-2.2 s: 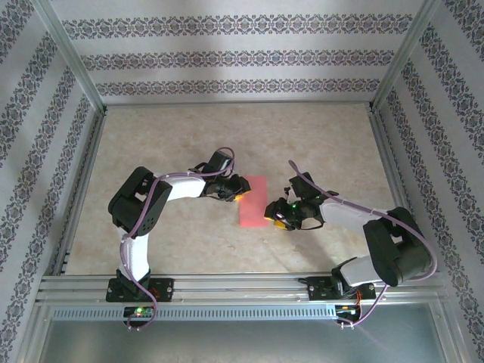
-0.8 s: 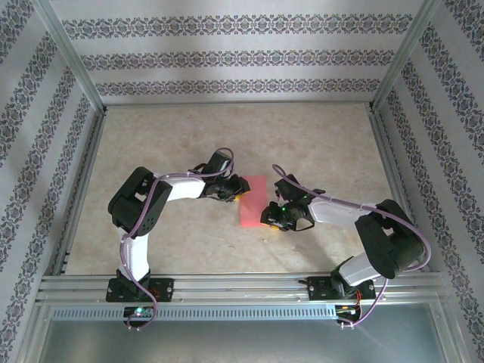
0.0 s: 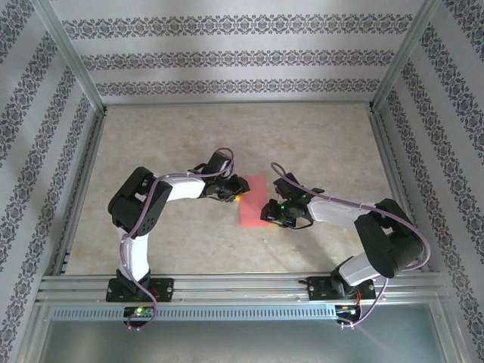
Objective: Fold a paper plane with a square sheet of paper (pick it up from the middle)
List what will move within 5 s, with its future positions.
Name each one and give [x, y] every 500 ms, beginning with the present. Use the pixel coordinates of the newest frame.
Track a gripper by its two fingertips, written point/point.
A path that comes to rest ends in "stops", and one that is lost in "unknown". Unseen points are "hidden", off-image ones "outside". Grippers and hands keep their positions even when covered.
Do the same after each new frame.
robot's right gripper: [263, 219]/[271, 221] [260, 218]/[267, 221] [263, 217]/[270, 220] [263, 217]/[270, 220] [258, 216]/[266, 218] [254, 206]/[261, 209] [253, 205]/[259, 208] [260, 214]/[264, 217] [264, 217]/[265, 218] [269, 220]/[269, 221] [264, 212]/[264, 212]

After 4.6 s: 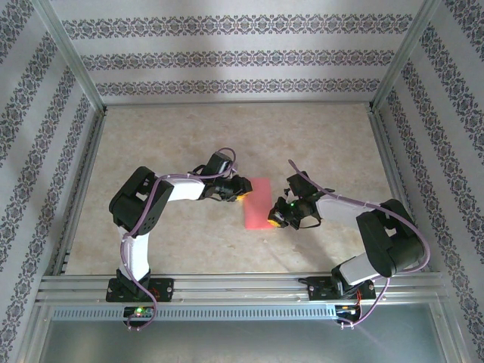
robot's left gripper: [246, 194]/[251, 191] [246, 194]/[250, 192] [246, 194]/[251, 192] [246, 194]/[250, 192] [246, 195]/[250, 192] [246, 195]/[250, 192] [246, 195]/[250, 192] [246, 195]/[250, 192] [246, 195]/[250, 192] [246, 194]/[250, 192] [226, 183]/[230, 180]
robot's right gripper: [269, 221]/[269, 221] [262, 209]/[263, 209] [255, 209]/[255, 209] [254, 206]/[255, 207] [253, 206]/[254, 206] [254, 205]/[255, 206] [254, 205]/[255, 205] [254, 204]/[255, 205] [253, 204]/[254, 205] [252, 203]/[254, 205] [248, 200]/[255, 205]

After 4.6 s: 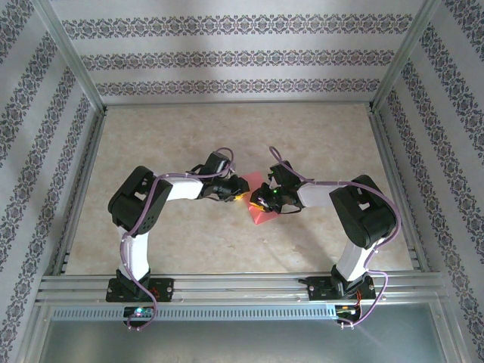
robot's left gripper: [244, 193]/[248, 191] [226, 183]/[230, 180] [231, 189]/[236, 186] [248, 198]/[249, 198] stops
robot's right gripper: [251, 202]/[254, 205] [248, 200]/[255, 205] [251, 203]/[254, 205] [252, 205]/[253, 205] [252, 205]/[253, 205] [254, 200]/[254, 200] [258, 203]/[259, 203] [257, 197]/[258, 197] [259, 193]/[260, 193] [268, 191]/[268, 191] [260, 199]/[260, 199]

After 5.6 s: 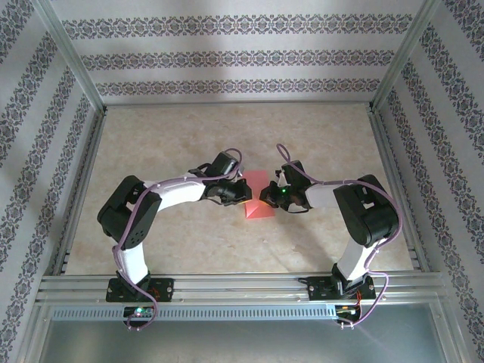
robot's left gripper: [250, 199]/[251, 199] [255, 208]/[255, 208] [252, 213]/[252, 213] [241, 226]/[241, 226] [254, 211]/[254, 211] [249, 216]/[249, 216] [250, 212]/[250, 212] [248, 216]/[248, 216] stops
robot's right gripper: [260, 200]/[260, 200] [260, 200]/[260, 200] [260, 200]/[260, 200] [260, 200]/[260, 200] [260, 200]/[260, 200] [260, 200]/[260, 200] [259, 200]/[260, 200] [259, 200]/[259, 200] [252, 202]/[253, 202] [253, 207]/[253, 207] [252, 207]/[253, 207]

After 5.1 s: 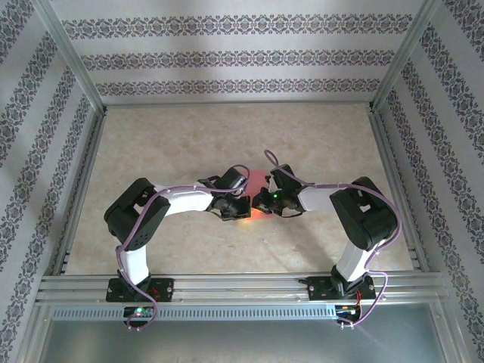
pink folded paper: [257, 195] [257, 195] [256, 195] [256, 195] [256, 195] [256, 195] [256, 195] [256, 195] [256, 194] [256, 194] [258, 184]
robot's left gripper: [248, 216]/[248, 216] [247, 213]/[247, 213] [247, 214]/[247, 214] [246, 215]/[246, 215] [248, 200]/[252, 198] [246, 197]/[246, 197] [246, 197]/[246, 197] [246, 197]/[246, 197] [246, 197]/[246, 197] [246, 197]/[246, 197] [228, 187]/[236, 181]
robot's right gripper: [252, 207]/[253, 207] [252, 207]/[253, 207] [254, 206]/[254, 206] [277, 184]/[277, 185] [272, 192]/[278, 198] [264, 200]/[271, 207] [263, 197]/[269, 202] [261, 197]/[265, 201] [257, 195]/[261, 198] [256, 197]/[258, 199] [259, 186]/[259, 186]

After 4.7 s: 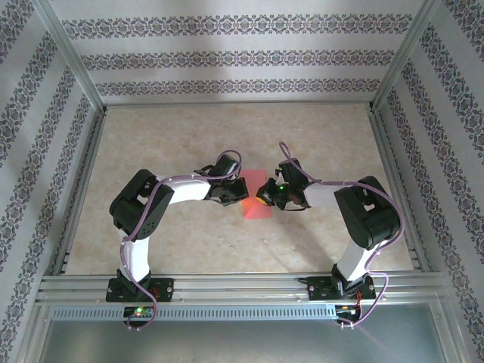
pink folded paper: [256, 194] [260, 178] [254, 172] [251, 168] [250, 167] [239, 166] [216, 156] [221, 179] [225, 186] stops
robot's left gripper: [246, 197]/[246, 196] [228, 180]/[238, 171] [243, 183]/[251, 171] [246, 179]/[250, 172] [247, 176]/[248, 173] [240, 175]/[240, 175] [209, 165]/[209, 165] [220, 187]/[224, 190] [211, 181]/[234, 182] [165, 188]/[189, 176] [164, 189]/[187, 176]
robot's right gripper: [256, 197]/[257, 197] [261, 174]/[261, 174] [255, 168]/[255, 168] [254, 169]/[254, 169] [254, 168]/[254, 169] [272, 164]/[277, 170] [289, 162]/[304, 171] [295, 164]/[310, 173] [278, 177]/[291, 185] [218, 193]/[230, 196] [211, 195]/[222, 199]

